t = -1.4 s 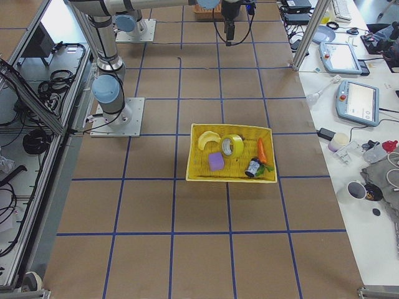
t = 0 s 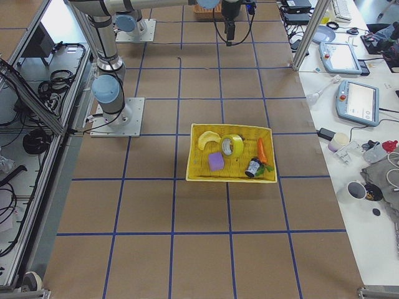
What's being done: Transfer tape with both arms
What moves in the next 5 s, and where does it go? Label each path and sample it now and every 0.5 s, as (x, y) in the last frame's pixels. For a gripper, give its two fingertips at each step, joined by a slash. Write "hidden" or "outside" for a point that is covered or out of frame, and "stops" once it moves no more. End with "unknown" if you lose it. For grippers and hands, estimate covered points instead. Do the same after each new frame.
yellow tape roll: (232, 146) (232, 146) (232, 146) (232, 146) (233, 145) (233, 145) (234, 145) (234, 145) (234, 145) (235, 144) (237, 139)
left gripper: (229, 45)/(229, 44) (228, 47)/(228, 45) (228, 48)/(228, 46) (227, 49)/(227, 47) (216, 74)/(217, 72) (205, 99)/(206, 97) (210, 121)/(211, 119) (229, 141)/(229, 138) (236, 148)/(236, 145) (237, 147)/(237, 144) (238, 140)/(238, 138)

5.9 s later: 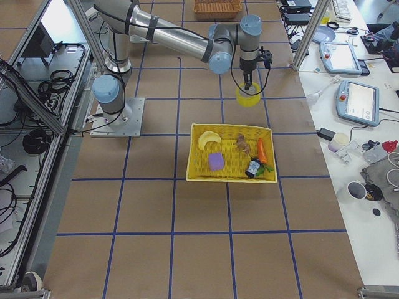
yellow tape roll: (248, 95) (238, 71) (240, 67) (242, 66) (243, 65) (243, 65) (243, 65) (243, 65) (243, 65) (243, 61) (243, 45)
left gripper: (247, 90)/(247, 88) (239, 66)/(239, 64) (240, 63)/(240, 62) (243, 63)/(243, 61) (238, 58)/(238, 56) (232, 53)/(232, 50) (228, 48)/(228, 46) (224, 43)/(224, 41) stops
right gripper: outside outside outside outside outside outside outside outside (246, 62)/(246, 59) (243, 61)/(243, 58) (243, 43)/(243, 41)

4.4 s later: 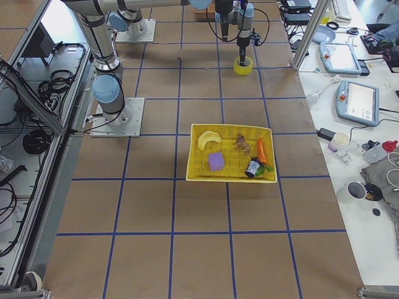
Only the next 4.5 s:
yellow tape roll: (243, 65) (243, 49) (239, 35) (231, 23) (223, 12) (217, 5) stops
right gripper: (243, 65)/(243, 63) (243, 48)/(243, 45) (243, 36)/(243, 34) outside outside outside outside outside outside outside

